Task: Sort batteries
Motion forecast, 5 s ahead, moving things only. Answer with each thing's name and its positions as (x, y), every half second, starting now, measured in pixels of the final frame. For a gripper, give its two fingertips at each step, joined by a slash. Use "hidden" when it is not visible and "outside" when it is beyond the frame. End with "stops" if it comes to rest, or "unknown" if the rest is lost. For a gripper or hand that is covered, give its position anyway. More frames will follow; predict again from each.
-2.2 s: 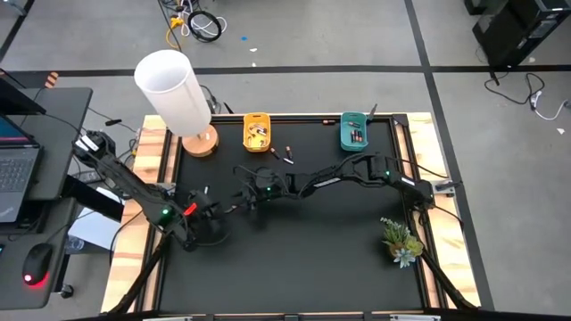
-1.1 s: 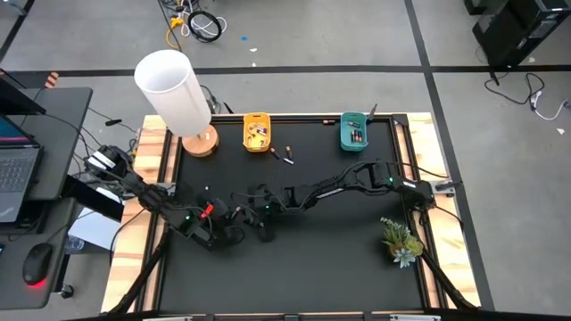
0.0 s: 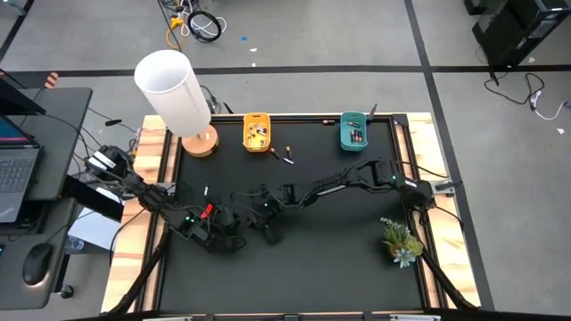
black and copper battery: (252, 224) (255, 220) (262, 210) hidden hidden hidden hidden hidden (355, 134) stops
left gripper: (232, 210)/(239, 220) (229, 206)/(239, 217) (223, 198)/(239, 212) stops
right gripper: (249, 226)/(252, 220) (252, 222)/(255, 216) (260, 211)/(262, 206) (291, 172)/(293, 168) (326, 152)/(329, 148) (350, 138)/(354, 135) (361, 156)/(368, 152) (373, 175)/(381, 169) (380, 182)/(390, 175) (384, 186)/(395, 178) (384, 184)/(396, 178)

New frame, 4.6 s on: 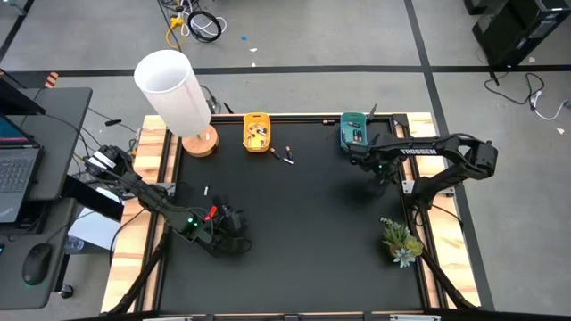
black and copper battery: (392, 178) (392, 178) (392, 178) hidden hidden hidden hidden hidden hidden (346, 144) (346, 144)
left gripper: (225, 195)/(244, 211) (225, 195)/(244, 211) (226, 195)/(244, 211) (226, 195)/(244, 211) (226, 195)/(244, 211) (226, 195)/(244, 211) (226, 195)/(244, 211) (226, 195)/(244, 211) (226, 195)/(244, 211) (223, 192)/(242, 203) (238, 191)/(247, 200)
right gripper: (384, 185)/(395, 178) (384, 183)/(396, 178) (384, 183)/(396, 180) (383, 186)/(397, 182) (385, 187)/(395, 183) (387, 185)/(393, 184) (383, 181)/(388, 179) (379, 176)/(384, 174) (358, 155)/(363, 153) (342, 141)/(351, 139) (323, 132)/(334, 128)

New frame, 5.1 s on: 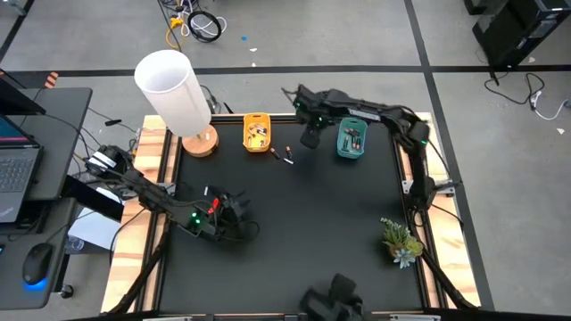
black and copper battery: hidden (329, 122) hidden hidden hidden hidden hidden hidden hidden hidden (350, 148)
right gripper: (319, 130)/(329, 127) (319, 128)/(333, 123) (321, 129)/(334, 125) (323, 131)/(335, 128) (325, 134)/(334, 132) (322, 142)/(328, 141) (320, 137)/(326, 135) (341, 134)/(346, 132) (332, 139)/(339, 137) (313, 146)/(323, 144) (295, 153)/(307, 151)

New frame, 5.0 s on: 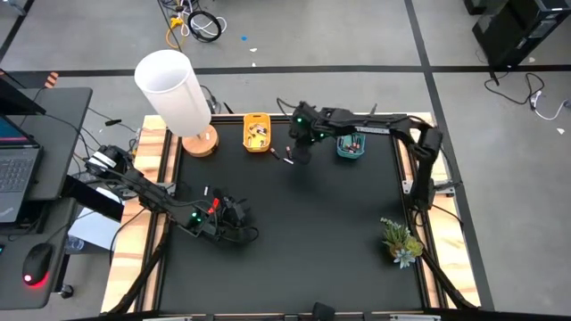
right gripper: (295, 153)/(307, 151) (285, 157)/(298, 156) (280, 160)/(293, 159) (282, 164)/(294, 164) (285, 171)/(296, 169) (288, 171)/(297, 166) (292, 170)/(297, 161) (294, 171)/(298, 158) (290, 176)/(295, 163) (285, 178)/(291, 164) (281, 176)/(288, 161)

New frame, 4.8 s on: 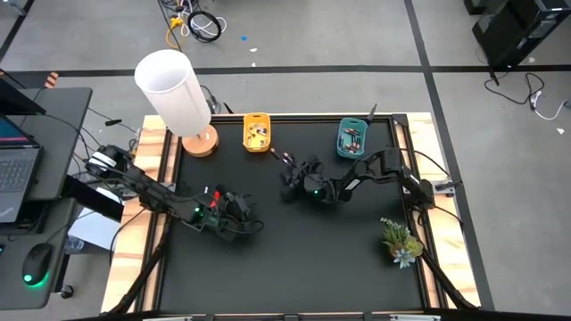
black and copper battery: (288, 158) (290, 156) (291, 155) (291, 155) (291, 155) (291, 155) (285, 146) (278, 135) (281, 141) (283, 146) (285, 150)
right gripper: (281, 176)/(288, 160) (281, 177)/(289, 162) (282, 175)/(291, 161) (291, 163)/(299, 149) (287, 160)/(294, 152) (290, 160)/(294, 155) (293, 165)/(296, 159) (293, 175)/(296, 167) (288, 183)/(291, 174) (289, 183)/(292, 171) (285, 167)/(291, 156)

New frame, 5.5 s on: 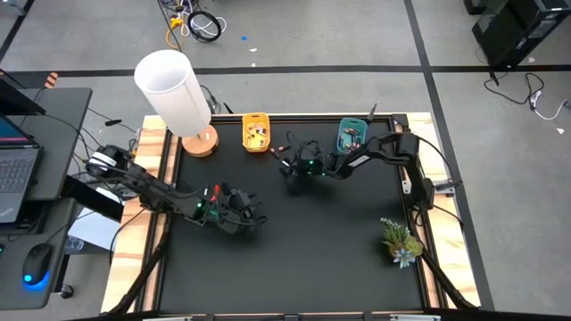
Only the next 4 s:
black and silver battery: (285, 163) (283, 172) (282, 182) (273, 178) (260, 167) hidden hidden (255, 133) (255, 133)
left gripper: (256, 194)/(261, 203) (256, 195)/(261, 204) (256, 195)/(261, 204) (255, 196)/(259, 205) (252, 197)/(257, 206) (242, 198)/(246, 207) (231, 199)/(235, 208) (218, 206)/(222, 214) (212, 200)/(218, 209)
right gripper: (280, 169)/(285, 159) (279, 176)/(284, 169) (279, 184)/(283, 179) (270, 180)/(274, 176) (257, 168)/(260, 164) (254, 156)/(260, 153) (250, 144)/(259, 142) (256, 179)/(256, 167) (266, 208)/(264, 194)

